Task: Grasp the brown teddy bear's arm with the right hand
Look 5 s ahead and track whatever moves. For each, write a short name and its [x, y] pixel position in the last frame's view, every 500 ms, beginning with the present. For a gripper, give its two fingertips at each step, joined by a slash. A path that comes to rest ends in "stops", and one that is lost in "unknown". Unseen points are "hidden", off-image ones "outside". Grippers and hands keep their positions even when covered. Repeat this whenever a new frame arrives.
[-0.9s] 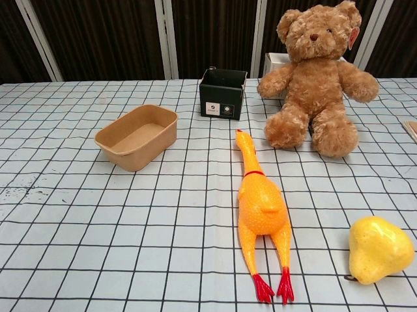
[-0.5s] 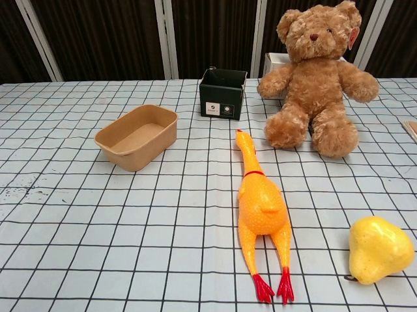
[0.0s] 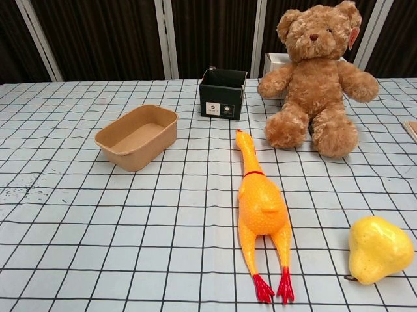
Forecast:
black gripper with orange fingertips: outside outside outside [366, 94]/[365, 77] [354, 96]/[358, 79] [355, 90]/[359, 80] [360, 89]/[363, 83] [362, 91]/[366, 84] [360, 88]/[363, 82] [361, 88]/[364, 83] [362, 92]/[365, 85]

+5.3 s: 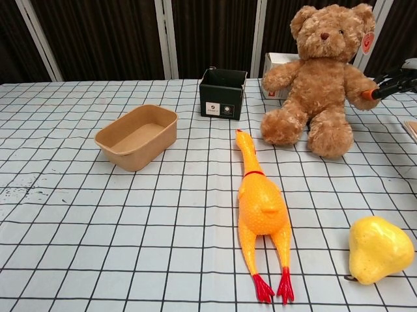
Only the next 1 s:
black gripper with orange fingertips: [362, 95]/[366, 87] [356, 96]/[358, 76] [395, 105]/[389, 90]

